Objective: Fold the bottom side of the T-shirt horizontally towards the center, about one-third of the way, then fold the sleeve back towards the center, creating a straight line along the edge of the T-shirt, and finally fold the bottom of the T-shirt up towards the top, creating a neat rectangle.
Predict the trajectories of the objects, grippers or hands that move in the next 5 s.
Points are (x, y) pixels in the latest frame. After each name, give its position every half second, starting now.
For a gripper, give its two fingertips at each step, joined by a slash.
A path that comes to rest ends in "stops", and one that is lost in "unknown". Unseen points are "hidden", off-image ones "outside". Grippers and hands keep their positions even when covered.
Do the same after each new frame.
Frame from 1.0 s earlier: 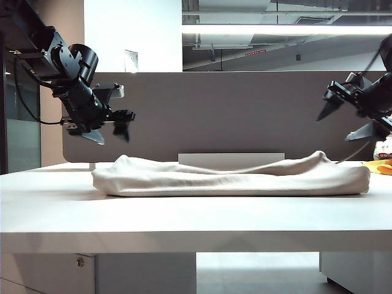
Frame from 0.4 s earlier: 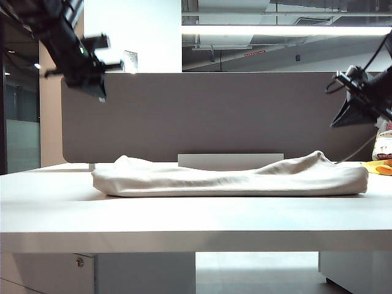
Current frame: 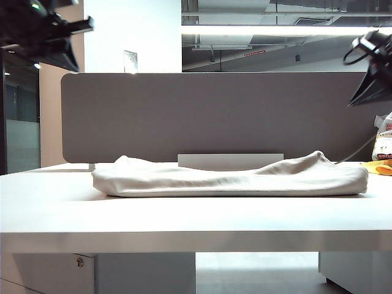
robot's left gripper: (74, 68)/(76, 68) outside outside outside outside outside outside outside stops
robot's right gripper: (350, 103)/(350, 103) outside outside outside outside outside outside outside outside outside outside

